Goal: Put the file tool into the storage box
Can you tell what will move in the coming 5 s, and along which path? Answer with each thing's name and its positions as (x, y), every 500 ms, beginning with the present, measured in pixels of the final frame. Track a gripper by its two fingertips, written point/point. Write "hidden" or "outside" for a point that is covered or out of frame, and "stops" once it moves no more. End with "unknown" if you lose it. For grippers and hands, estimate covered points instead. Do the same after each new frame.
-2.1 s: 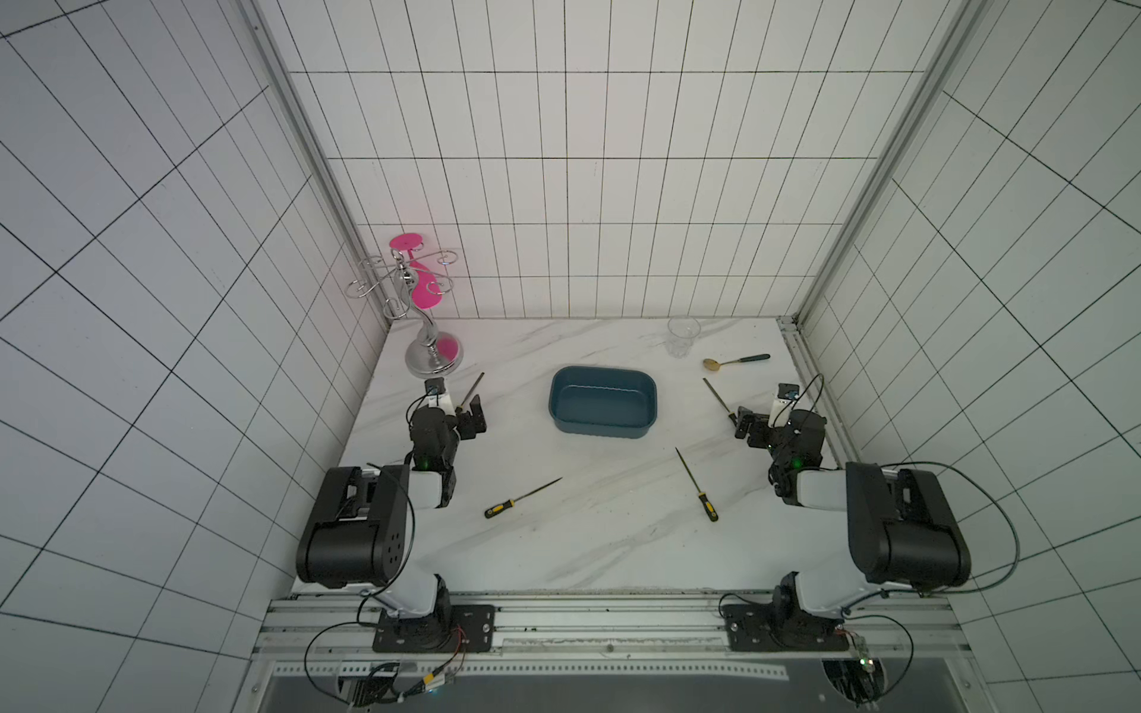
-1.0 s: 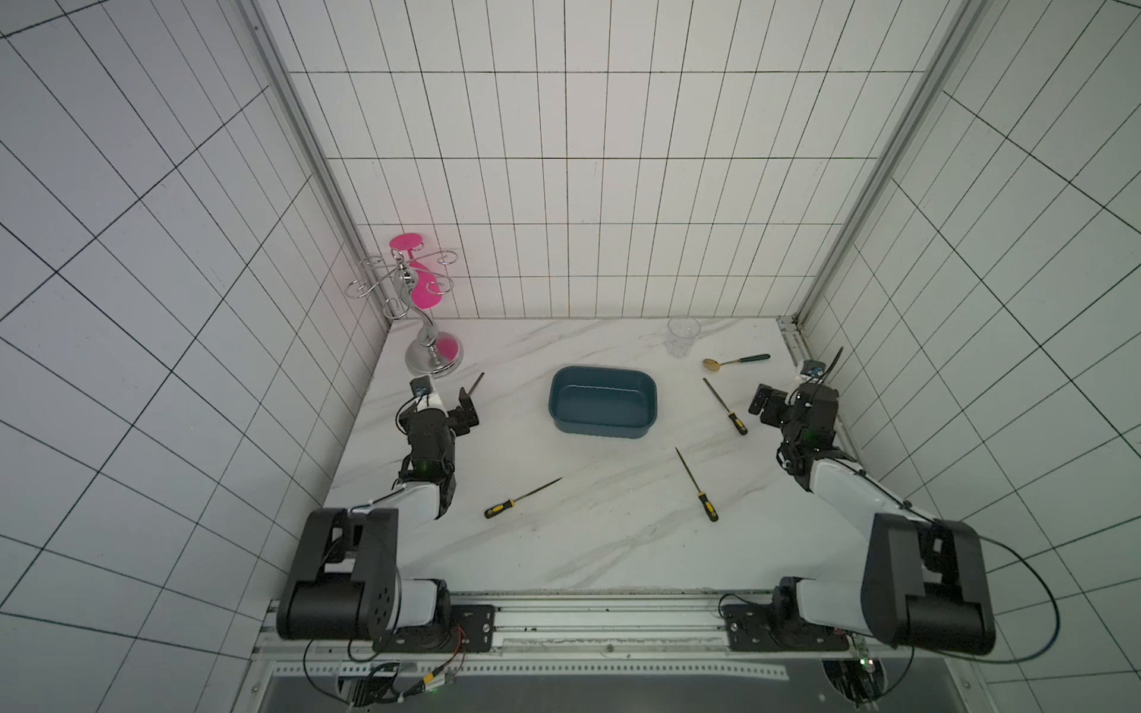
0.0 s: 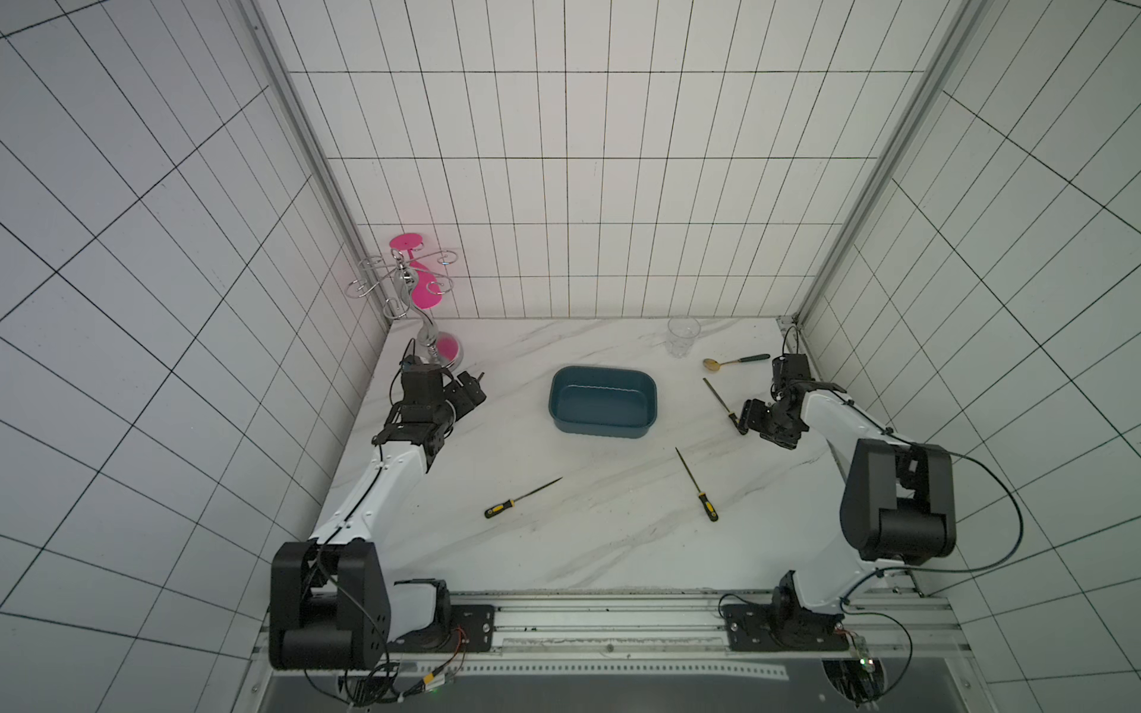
flat file with black and yellow handle: (726, 408) (726, 408) (726, 408) (726, 408) (726, 408) (727, 409) (726, 406) (698, 388) (628, 378) (610, 386) (600, 391)
robot's left gripper: (443, 406)/(476, 382) (445, 401)/(478, 377) (438, 394)/(466, 366) (443, 396)/(471, 368) (441, 394)/(468, 366) (441, 395)/(468, 367) (439, 395)/(467, 367) (436, 393)/(465, 365) (421, 396)/(454, 368) stops
robot's right gripper: (740, 427)/(770, 439) (736, 418)/(768, 425) (722, 419)/(753, 422) (725, 417)/(755, 419) (726, 418)/(751, 419) (728, 422)/(746, 422) (725, 426)/(732, 426) (714, 402)/(721, 401) (635, 401)/(640, 397) (624, 404)/(627, 398) (616, 401)/(618, 396)

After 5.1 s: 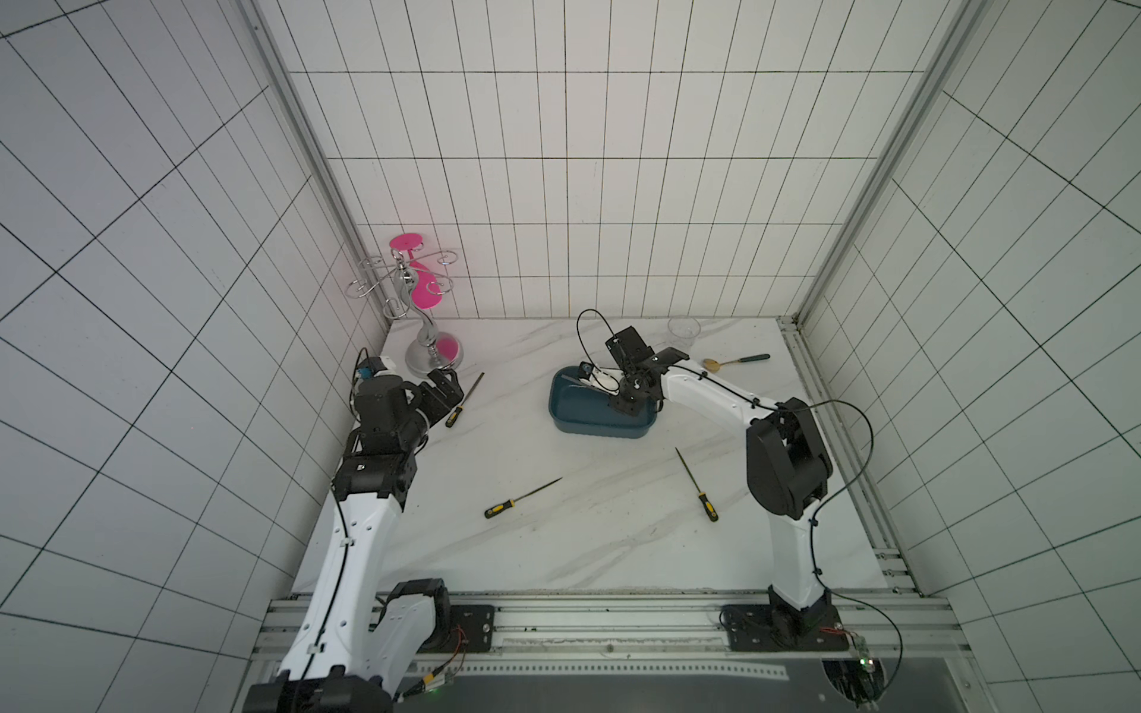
robot's left gripper: (420, 400)/(453, 372) (419, 401)/(453, 373) (424, 403)/(458, 375) (442, 418)/(475, 393) (450, 429)/(484, 405) (437, 438)/(473, 413) (423, 441)/(458, 414) stops
robot's right gripper: (616, 400)/(618, 395) (615, 412)/(628, 378) (628, 353)/(662, 321) (679, 384)/(725, 374) (695, 439)/(739, 442) (700, 479)/(746, 486) (708, 489)/(750, 503) (696, 498)/(733, 503) (698, 509)/(730, 510) stops

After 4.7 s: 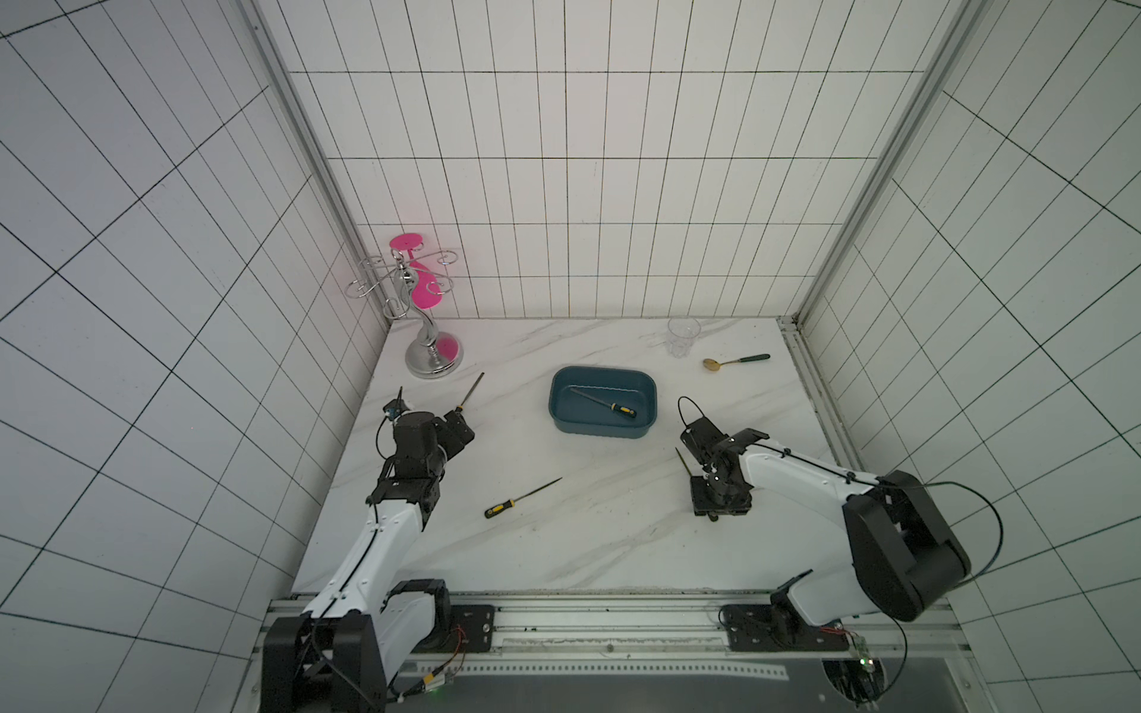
slim file with black and yellow handle: (699, 488) (697, 487) (709, 478) (716, 442) (691, 403) (636, 369) (618, 380) (613, 389) stops
robot's right gripper: (700, 511)/(725, 511) (705, 510)/(722, 509) (711, 504)/(718, 504) (717, 469)/(724, 469) (700, 435)/(708, 434) (652, 387)/(657, 383) (636, 397)/(639, 391) (638, 403)/(640, 397) (634, 391)/(635, 385) (632, 390)/(638, 375) (630, 349)/(656, 315)

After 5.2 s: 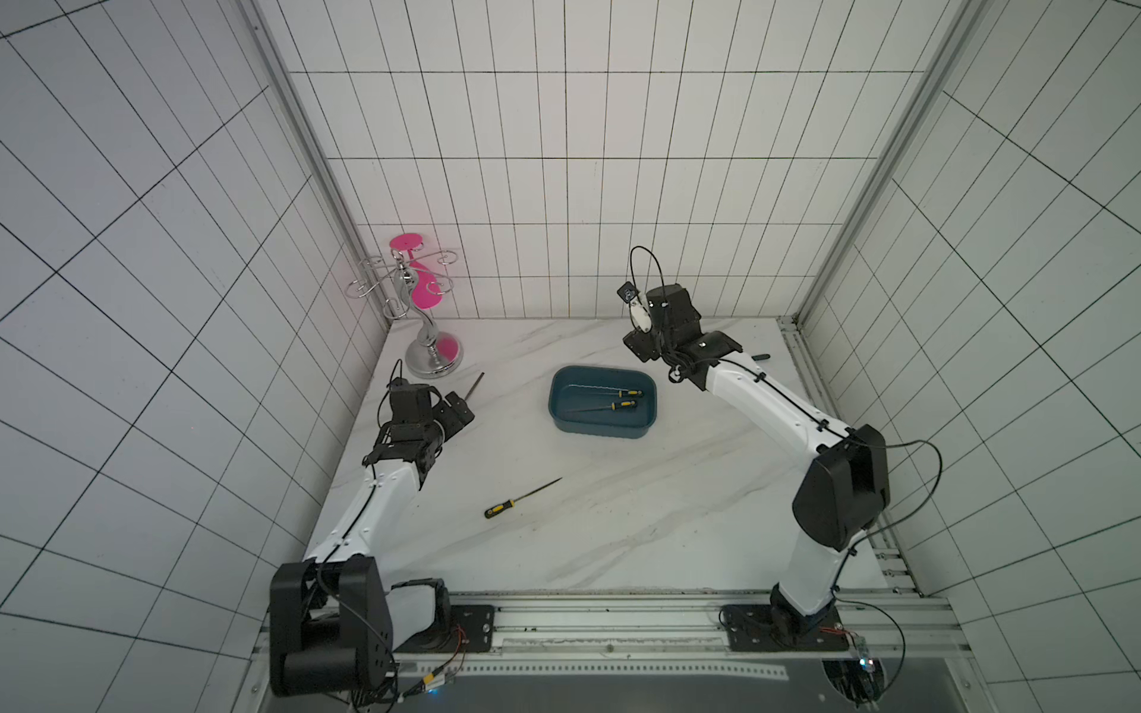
slim file with black and yellow handle: (519, 499) (519, 499) (519, 499) (519, 499) (537, 487) hidden (562, 496) (563, 488) (563, 488) hidden hidden
robot's left gripper: (431, 429)/(465, 403) (466, 466)/(503, 445) (477, 485)/(516, 466) (480, 510)/(521, 491) (518, 515)/(561, 505) (610, 507)/(655, 509) (513, 484)/(557, 472) (509, 468)/(549, 455) (534, 478)/(573, 468) (554, 505)/(595, 501) (536, 496)/(578, 490)
robot's right gripper: (638, 332)/(673, 303) (659, 376)/(703, 357) (671, 414)/(715, 399) (672, 420)/(715, 405) (675, 420)/(719, 405) (689, 412)/(737, 399) (670, 427)/(713, 413) (660, 441)/(697, 428) stops

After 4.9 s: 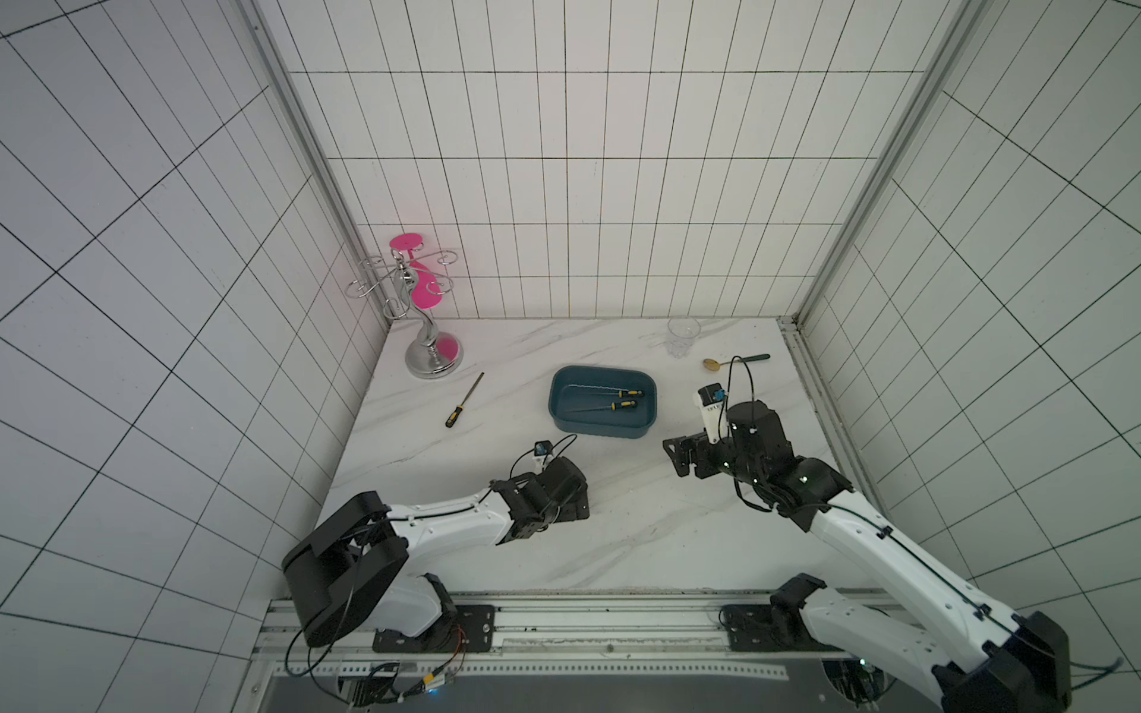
slim file with black and yellow handle: hidden (551, 487) (551, 487) (551, 487) (552, 487) (559, 481) (580, 427) (608, 397) (610, 396) (610, 404) (609, 413)
robot's left gripper: (541, 501)/(583, 496) (528, 490)/(570, 481) (466, 453)/(506, 430) (417, 477)/(455, 445) (408, 478)/(444, 445) (413, 478)/(447, 444) (414, 454)/(446, 419) (423, 445)/(453, 410) (432, 448)/(457, 412) (436, 432)/(462, 398) (441, 420)/(470, 391)
robot's right gripper: (663, 444)/(703, 432) (655, 453)/(692, 439) (609, 505)/(638, 485) (571, 506)/(593, 482) (563, 509)/(578, 490) (578, 503)/(582, 496) (607, 439)/(612, 432) (630, 413)/(634, 407) (629, 407)/(633, 401) (628, 415)/(633, 408) (616, 416)/(635, 390)

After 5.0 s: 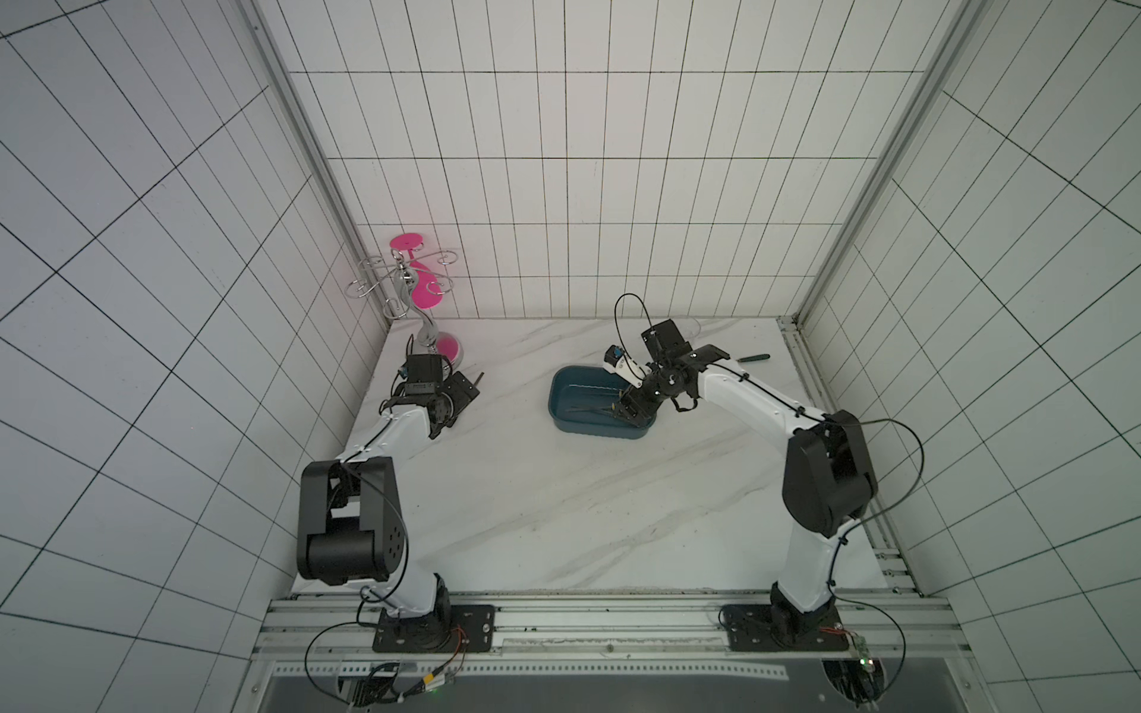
flat file with black and yellow handle: (463, 401) (463, 401) (463, 401) (463, 401) hidden hidden (483, 417) stops
robot's left gripper: (441, 417)/(470, 388) (438, 403)/(468, 377) (444, 392)/(474, 368) (455, 397)/(482, 373) (470, 415)/(499, 392) (489, 447)/(523, 427) (431, 438)/(464, 408) (405, 449)/(433, 413) (401, 444)/(425, 407) (407, 443)/(431, 406) (410, 439)/(434, 403)
robot's right gripper: (617, 413)/(636, 388) (630, 431)/(655, 401) (633, 442)/(659, 410) (634, 441)/(660, 409) (638, 439)/(666, 406) (638, 440)/(668, 404) (594, 425)/(620, 397) (530, 410)/(549, 385) (504, 430)/(522, 404) (501, 435)/(518, 410) (492, 426)/(510, 401)

